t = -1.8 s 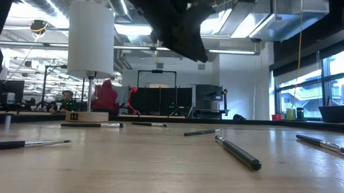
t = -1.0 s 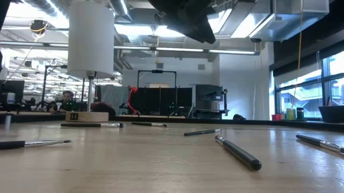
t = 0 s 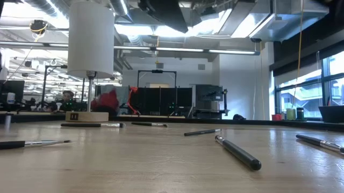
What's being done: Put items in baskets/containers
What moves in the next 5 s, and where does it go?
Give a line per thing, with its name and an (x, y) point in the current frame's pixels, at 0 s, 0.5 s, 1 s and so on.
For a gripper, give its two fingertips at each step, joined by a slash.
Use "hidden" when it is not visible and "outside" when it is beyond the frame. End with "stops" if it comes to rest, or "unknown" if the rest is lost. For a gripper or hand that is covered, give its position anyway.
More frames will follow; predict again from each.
black makeup brush with silver ferrule: (321, 144) (321, 144) (321, 144) (321, 145) (320, 145) (312, 145) (289, 143) (285, 145) (306, 152) (305, 152) (282, 148)
thick black makeup brush: (238, 152) (238, 152) (238, 152) (238, 152) (238, 152) (238, 152) (237, 152) (213, 151) (160, 148) (116, 144) (84, 141)
robot's left gripper: (181, 29)/(186, 31) (161, 37)/(166, 40) (158, 44)/(162, 48) (157, 45)/(162, 48) (156, 45)/(160, 48) (156, 45)/(160, 48) (155, 45)/(159, 48) (155, 44)/(159, 47) (155, 43)/(159, 47) (151, 44)/(153, 48) (149, 43)/(150, 48)
robot's right gripper: outside/(342, 22) (343, 92)/(322, 94) (337, 139)/(317, 137) (343, 163)/(320, 160) (338, 179)/(335, 178) (310, 176)/(307, 175) (249, 85)/(248, 85) outside (331, 87)/(317, 89) (300, 141)/(273, 136) (313, 175)/(304, 173)

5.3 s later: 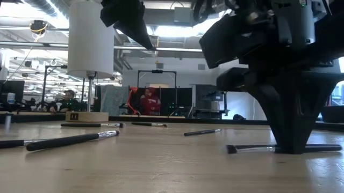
black makeup brush with silver ferrule: (284, 148) hidden hidden hidden hidden hidden (341, 156) (341, 156) (337, 149) (333, 141) hidden
robot's right gripper: (307, 171)/(300, 169) (293, 41)/(291, 42) outside outside outside outside outside/(337, 56) outside outside (330, 136)/(325, 135) outside

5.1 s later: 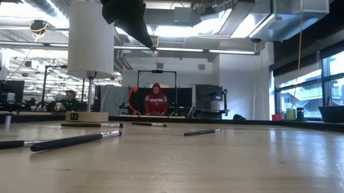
black makeup brush with silver ferrule: (92, 125) (92, 125) (92, 125) (92, 125) (92, 125) (92, 125) (91, 125) (90, 125) (109, 111) (142, 88) (166, 71)
robot's left gripper: (149, 42)/(151, 46) (149, 42)/(151, 46) (149, 42)/(151, 46) (149, 42)/(151, 46) (149, 43)/(152, 46) (130, 89)/(131, 93) (104, 118)/(102, 122) (97, 131)/(97, 132) (106, 123)/(106, 124) (164, 77)/(165, 76) (175, 62)/(176, 61)
robot's right gripper: outside outside outside outside (315, 1)/(314, 3) (223, 60)/(222, 61) (222, 74)/(222, 75) (223, 73)/(223, 73) (213, 85)/(213, 86) (205, 77)/(205, 78) (202, 69)/(203, 75)

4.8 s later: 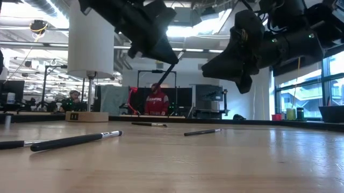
black makeup brush with silver ferrule: (168, 71) (162, 71) (160, 73) (164, 81) (171, 87) (181, 81) (186, 66) (190, 51) (193, 41) stops
robot's left gripper: (176, 64)/(177, 63) (167, 64)/(168, 64) (166, 64)/(167, 64) (169, 80)/(170, 81) (175, 84)/(176, 84) (185, 76)/(186, 75) (190, 56)/(190, 55) (193, 44)/(193, 43) (195, 32)/(195, 30) (196, 28)/(196, 26) (196, 28)/(196, 26)
robot's right gripper: (203, 70)/(203, 74) (201, 67)/(202, 73) (200, 60)/(201, 67) (203, 73)/(204, 78) (203, 74)/(205, 79) (201, 63)/(202, 69) (200, 57)/(201, 62) (195, 41)/(196, 48) (194, 35)/(194, 42) (191, 32)/(191, 38) (191, 34)/(191, 36)

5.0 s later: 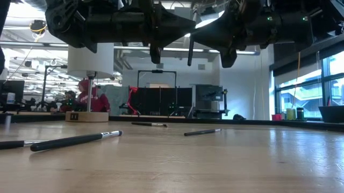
black makeup brush with silver ferrule: (192, 39) (193, 40) (215, 35) hidden hidden hidden hidden hidden hidden hidden (341, 144)
robot's left gripper: (196, 28)/(196, 26) (195, 36)/(196, 31) (193, 4)/outside (191, 23)/(190, 10) (191, 28)/(191, 15) (190, 29)/(191, 16) (189, 35)/(192, 23) (188, 46)/(190, 34) (185, 56)/(188, 45) (185, 57)/(188, 48) (184, 61)/(187, 52)
robot's right gripper: (191, 34)/(191, 36) (192, 38)/(192, 39) (223, 23)/(223, 24) outside outside outside outside outside outside outside outside

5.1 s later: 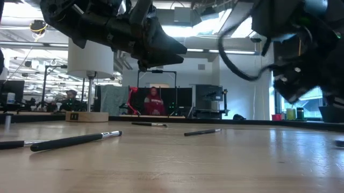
robot's left gripper: (184, 61)/(187, 52) (181, 68)/(184, 60) (180, 70)/(184, 62) (180, 69)/(184, 62) (180, 69)/(184, 61) (181, 68)/(185, 59) (180, 69)/(184, 61) (180, 69)/(184, 61) (180, 69)/(184, 61) (180, 69)/(184, 61) (181, 67)/(185, 58)

